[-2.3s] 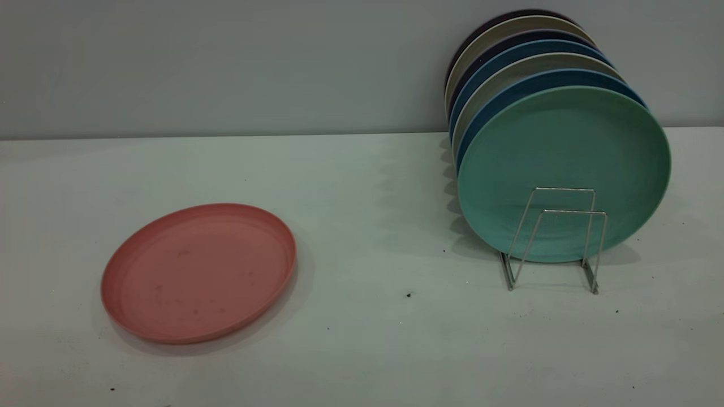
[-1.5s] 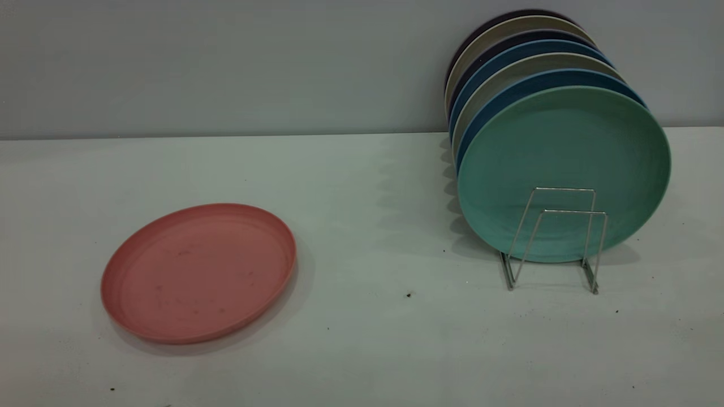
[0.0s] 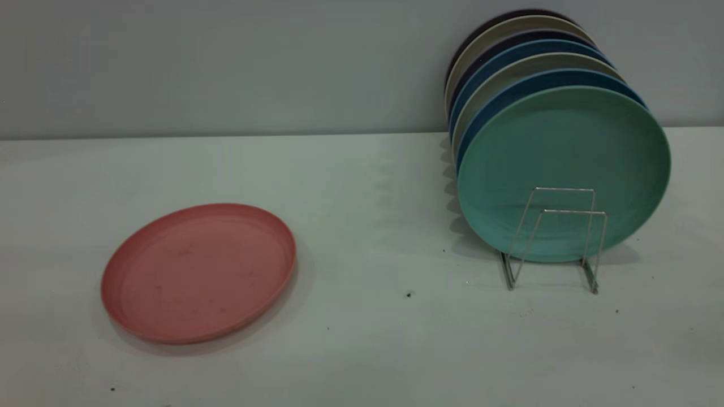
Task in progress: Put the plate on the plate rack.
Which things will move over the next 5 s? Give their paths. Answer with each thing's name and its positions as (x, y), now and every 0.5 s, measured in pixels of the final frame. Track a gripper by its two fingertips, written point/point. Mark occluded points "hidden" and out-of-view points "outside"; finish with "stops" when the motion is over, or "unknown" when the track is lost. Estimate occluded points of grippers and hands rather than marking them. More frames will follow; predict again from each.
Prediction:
pink plate: (199, 272) (199, 272) (199, 272) (203, 270) (210, 265) (216, 261) (257, 251) (325, 237) (402, 224) (490, 209) (544, 205)
robot's left gripper: outside outside (40, 261)/(77, 253) (67, 277)/(99, 262) (107, 284)/(133, 269) (130, 287)/(141, 280) (160, 223)/(161, 223) (239, 219)/(240, 219) (308, 196)/(309, 196) (376, 181)/(377, 181) (387, 150)/(391, 149)
robot's right gripper: outside outside outside outside outside outside outside (598, 157)/(623, 170) (552, 174)/(573, 189) (548, 174)/(568, 189) (554, 175)/(559, 180)

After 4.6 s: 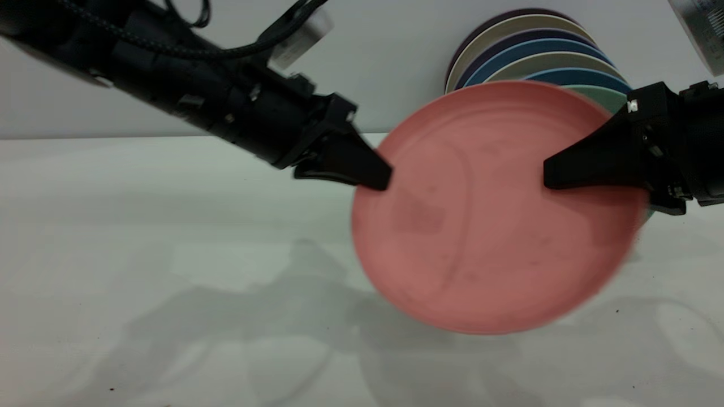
pink plate: (501, 207) (550, 204) (598, 184) (642, 110) (626, 78) (599, 111) (582, 167) (581, 207) (585, 218) stops
robot's left gripper: (389, 178)/(389, 178) (375, 143)/(380, 142) (261, 113)/(273, 99) (247, 120)/(259, 107) (247, 121)/(258, 109) (247, 121)/(258, 109) (247, 121)/(258, 109) (247, 121)/(258, 108) (167, 121)/(186, 114) outside outside
robot's right gripper: (549, 174)/(567, 189) (562, 173)/(568, 178) (631, 154)/(635, 150) (675, 61)/(675, 52) (653, 29)/(653, 20) (612, 69)/(612, 60) (605, 86)/(605, 73) (595, 97)/(592, 81) (611, 86)/(625, 94) outside outside

